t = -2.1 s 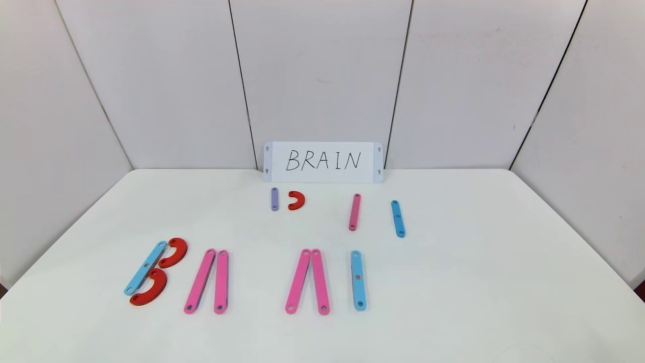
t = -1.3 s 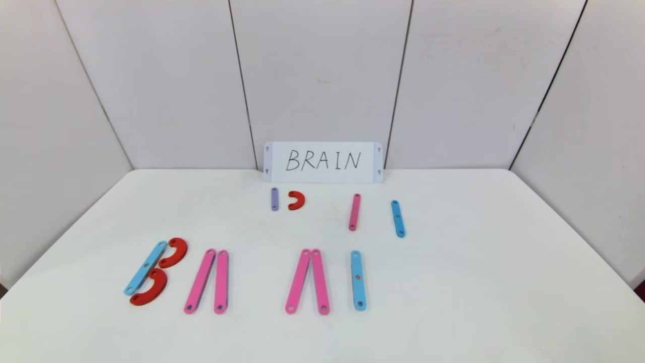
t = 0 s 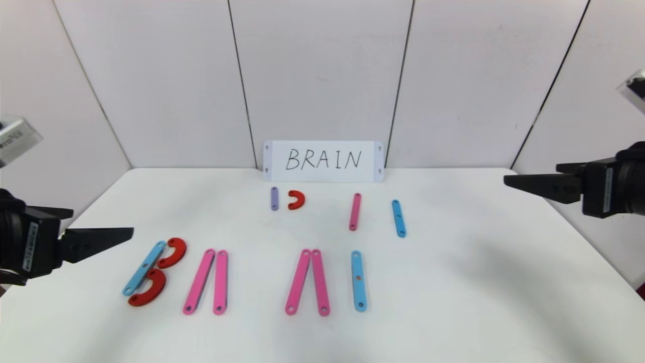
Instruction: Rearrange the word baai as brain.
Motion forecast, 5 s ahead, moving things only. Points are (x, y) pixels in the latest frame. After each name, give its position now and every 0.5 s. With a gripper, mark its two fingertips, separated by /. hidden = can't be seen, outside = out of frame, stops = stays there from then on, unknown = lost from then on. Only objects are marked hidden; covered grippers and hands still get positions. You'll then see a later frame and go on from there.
long pink strip: (199, 281) (199, 281) (199, 281) (199, 281) (199, 281) (199, 281) (199, 281) (195, 281) (195, 265) (202, 236) (212, 214)
robot's left gripper: (68, 215)/(125, 230) (122, 232)/(169, 250) (150, 258)/(193, 274) (156, 269)/(201, 281) (159, 272)/(207, 281) (159, 273)/(208, 280) (168, 277)/(210, 283) (186, 281)/(195, 282) (188, 281)/(195, 282) (199, 251)/(206, 251) (206, 212)/(212, 213)
robot's right gripper: (517, 176)/(567, 169) (467, 189)/(508, 182) (452, 199)/(489, 194) (450, 207)/(488, 201) (450, 210)/(488, 204) stops

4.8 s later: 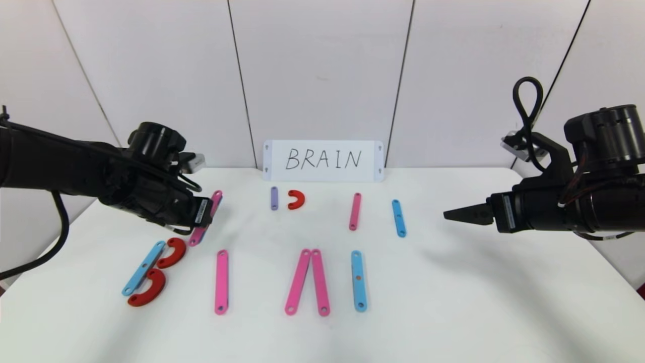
long pink strip: (206, 218) (224, 208) (271, 202) (294, 205) (316, 208) (332, 212) (334, 215) stops
robot's left gripper: (202, 221)/(208, 222) (218, 211)/(224, 211) (266, 203)/(271, 203) (310, 201)/(315, 201) (323, 205)/(328, 206) (330, 214)/(336, 215) (331, 216)/(338, 217) (322, 216)/(350, 220) (315, 201)/(354, 204) (272, 196)/(316, 196) (222, 226)/(272, 221)

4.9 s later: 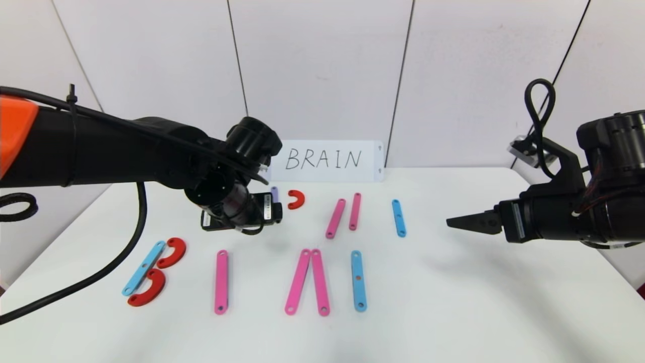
long pink strip: (221, 282) (221, 282) (221, 282) (220, 280) (220, 278) (219, 274) (216, 252) (213, 230) (210, 212) stops
robot's left gripper: (226, 221)/(276, 218) (200, 256)/(253, 249) (197, 275)/(249, 265) (200, 280)/(243, 271) (218, 279)/(226, 277) (217, 272)/(224, 270) (211, 236)/(218, 236) (210, 202)/(215, 203) (208, 211)/(213, 212) stops
robot's right gripper: (455, 220)/(491, 213) (453, 223)/(489, 217) (451, 225)/(486, 219) (451, 226)/(486, 219) (451, 226)/(486, 220) (450, 227)/(486, 221) (450, 229)/(486, 223) stops

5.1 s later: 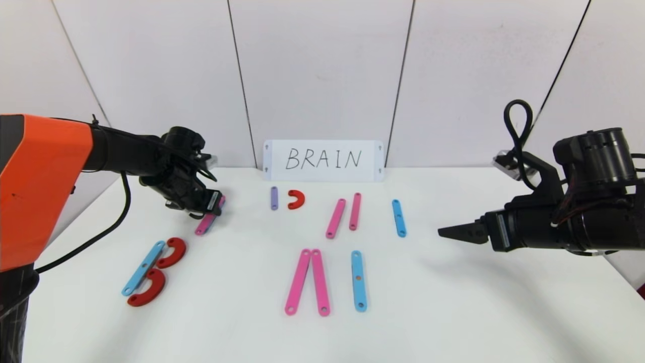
robot's left gripper: (204, 210)/(217, 212) (192, 205)/(227, 210) (173, 194)/(214, 197) (163, 201)/(207, 206) (170, 186)/(212, 189) (187, 196)/(224, 198) (192, 208)/(227, 211) (193, 213)/(229, 216) (197, 214)/(222, 217) (207, 215)/(212, 216) (203, 205)/(208, 206)

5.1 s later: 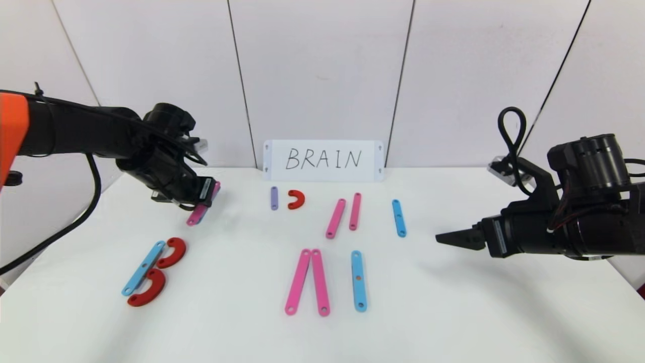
long pink strip: (204, 204) (201, 224) (201, 253) (204, 272) (205, 276) (206, 280) stops
robot's left gripper: (202, 204)/(208, 205) (196, 220)/(203, 220) (198, 251)/(205, 251) (201, 273)/(208, 273) (203, 273)/(210, 274) (203, 278)/(210, 279) (200, 281)/(213, 281) (187, 274)/(230, 276) (200, 231)/(247, 232) (224, 192)/(269, 192) (253, 180)/(295, 179)
robot's right gripper: (443, 236)/(478, 228) (443, 237)/(478, 228) (443, 237)/(478, 229) (443, 238)/(478, 229) (443, 238)/(477, 229) (442, 238)/(477, 229) (442, 238)/(477, 229) (442, 238)/(477, 230) (443, 238)/(478, 229) (447, 231)/(482, 224) (454, 224)/(487, 218)

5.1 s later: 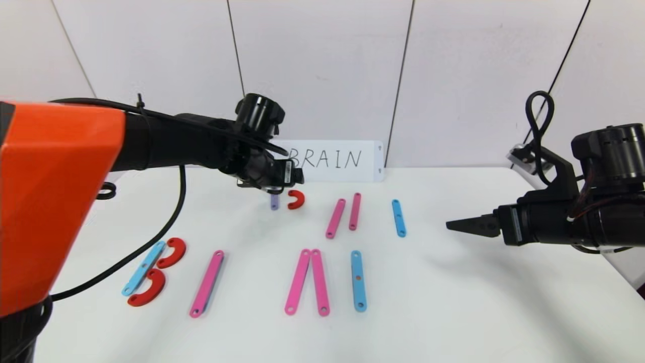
red curved piece: (296, 200) (296, 200) hidden hidden hidden hidden hidden hidden hidden hidden (258, 237)
robot's left gripper: (257, 180)/(298, 180) (275, 187)/(313, 189) (280, 193)/(316, 194) (281, 198)/(317, 196) (281, 199)/(317, 198) (291, 200)/(308, 200) (297, 203)/(302, 203) (296, 200)/(302, 200) (295, 192)/(300, 192) (287, 207)/(292, 208) (268, 230)/(274, 232)

